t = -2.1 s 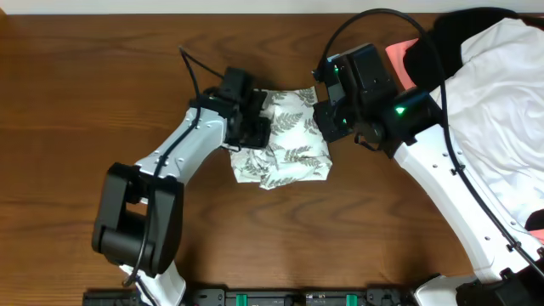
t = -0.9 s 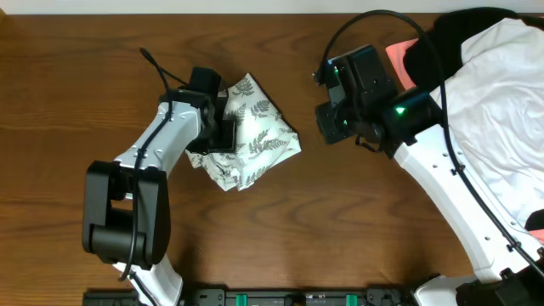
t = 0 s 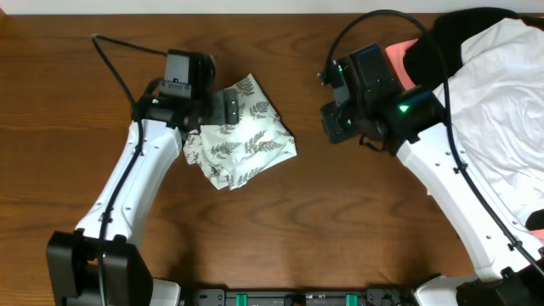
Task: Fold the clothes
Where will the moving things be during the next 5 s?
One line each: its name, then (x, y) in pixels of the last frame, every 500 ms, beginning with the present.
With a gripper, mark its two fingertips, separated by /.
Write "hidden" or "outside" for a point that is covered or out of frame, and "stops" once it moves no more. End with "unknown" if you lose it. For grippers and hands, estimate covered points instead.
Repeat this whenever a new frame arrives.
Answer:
white fern-print garment: (239, 133) (239, 133) (218, 133) (214, 136) (203, 147) (199, 156) (215, 156) stops
robot's left gripper: (199, 103)/(238, 103) (229, 113)/(246, 114) (195, 127)/(213, 124) (190, 134)/(216, 129) (176, 152)/(209, 147) (170, 161)/(207, 155) (197, 162)/(232, 156) (193, 149)/(231, 144) (177, 144)/(217, 140) (168, 170)/(206, 162) (169, 171)/(206, 162)
robot's right gripper: (324, 119)/(338, 114) (328, 122)/(340, 117) (328, 123)/(341, 118) (332, 122)/(344, 118) (337, 121)/(349, 117) (340, 122)/(352, 118) (340, 122)/(353, 119) (337, 117)/(347, 115) (269, 135)/(280, 130) (244, 150)/(254, 146) (234, 162)/(244, 157)

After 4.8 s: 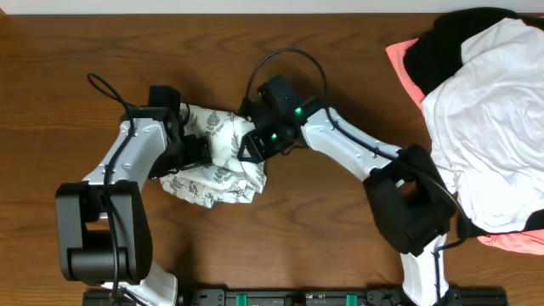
robot's left gripper: (169, 171)/(206, 162) (169, 171)/(206, 162) (172, 177)/(209, 168) (172, 177)/(209, 168) (173, 177)/(210, 168) (173, 179)/(210, 170) (172, 175)/(209, 165) (189, 152)/(195, 150) (196, 176)/(197, 176) (194, 194)/(194, 194) (181, 179)/(197, 171)
robot's right gripper: (239, 157)/(248, 153) (234, 162)/(243, 157) (233, 164)/(233, 164) (232, 186)/(233, 186) (243, 198)/(245, 198) (250, 205)/(251, 205) (243, 182)/(245, 182) (287, 155)/(289, 154) (308, 154)/(309, 154) stops

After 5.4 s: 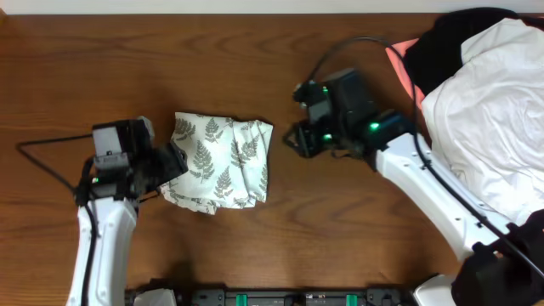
white fern-print garment: (219, 162) (219, 162) (229, 161) (239, 160) stops
robot's left gripper: (162, 165)/(185, 154) (172, 186)/(193, 174) (172, 186)/(193, 175) (172, 187)/(193, 175) (170, 187)/(195, 174) (168, 189)/(195, 175) (140, 197)/(164, 174) stops
robot's right gripper: (281, 139)/(291, 134) (238, 164)/(248, 158) (237, 165)/(237, 165) (268, 156)/(268, 156) (264, 156)/(269, 155) (281, 145)/(291, 142) (265, 189)/(281, 160) (256, 201)/(267, 162) (251, 198)/(262, 159) (253, 179)/(254, 177) (250, 162)/(250, 162)

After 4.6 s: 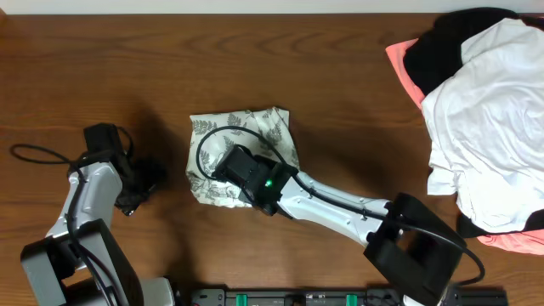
white fern-print garment: (241, 157) (240, 158) (229, 172) (224, 179) (224, 179) (226, 182) (227, 184) (227, 184) (228, 184) (248, 190) (253, 192)
robot's left gripper: (140, 199)/(164, 175) (140, 199)/(165, 175) (140, 199)/(165, 175) (140, 199)/(164, 175) (145, 190)/(170, 167) (148, 176)/(171, 154) (163, 174)/(186, 153) (165, 180)/(189, 160) (177, 186)/(200, 165) (211, 184)/(231, 167) (217, 189)/(237, 172)
robot's right gripper: (256, 175)/(256, 175) (244, 159)/(244, 159) (230, 184)/(231, 184) (234, 204)/(238, 190) (245, 160)/(247, 158) (232, 211)/(235, 209) (232, 208)/(235, 206) (239, 171)/(244, 168) (245, 172)/(249, 169) (246, 177)/(250, 174) (246, 183)/(249, 180)

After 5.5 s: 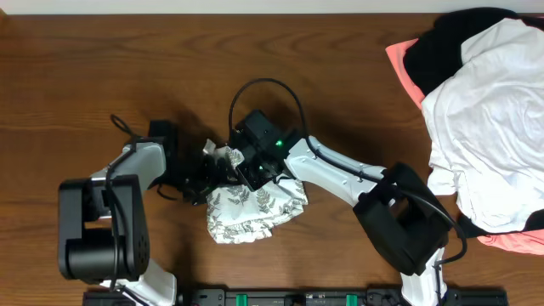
white fern-print garment: (253, 192) (252, 184) (189, 152) (134, 134) (100, 136) (89, 143) (93, 145) stops
robot's left gripper: (224, 194)/(242, 183) (228, 182)/(230, 182) (165, 152)/(166, 150) (118, 143)/(119, 141) (96, 146)/(97, 145) (78, 170)/(94, 137) (121, 184)/(130, 150) (117, 167)/(127, 133) (103, 124)/(112, 109) (103, 128)/(106, 120) (105, 127)/(111, 105)
robot's right gripper: (244, 181)/(247, 178) (254, 156)/(260, 153) (310, 141)/(318, 137) (314, 144)/(321, 141) (316, 147)/(322, 144) (317, 148)/(323, 145) (317, 149)/(323, 146) (317, 150)/(324, 147) (318, 153)/(325, 149) (320, 158)/(328, 154) (320, 158)/(328, 154)

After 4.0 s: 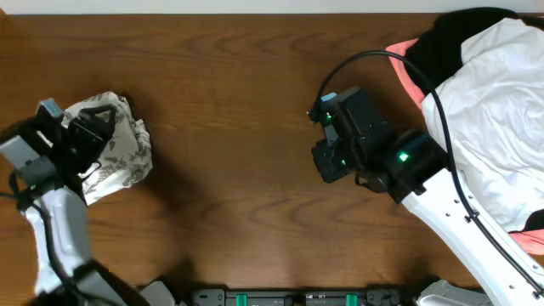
robot's left gripper: (103, 124)/(112, 109) (103, 128)/(106, 120) (105, 127)/(111, 105) (94, 86)/(105, 72) (179, 115)/(210, 107) (177, 148)/(218, 145) (136, 169)/(186, 163) (113, 188)/(168, 183) stops
robot's right gripper: (318, 153)/(325, 149) (320, 158)/(328, 154) (320, 158)/(328, 154) (312, 156)/(331, 147) (293, 136)/(336, 117) (356, 109)/(402, 105) (373, 141)/(424, 138) (396, 193)/(449, 188) (400, 216)/(453, 211) (436, 219)/(492, 230) (449, 217)/(501, 235)

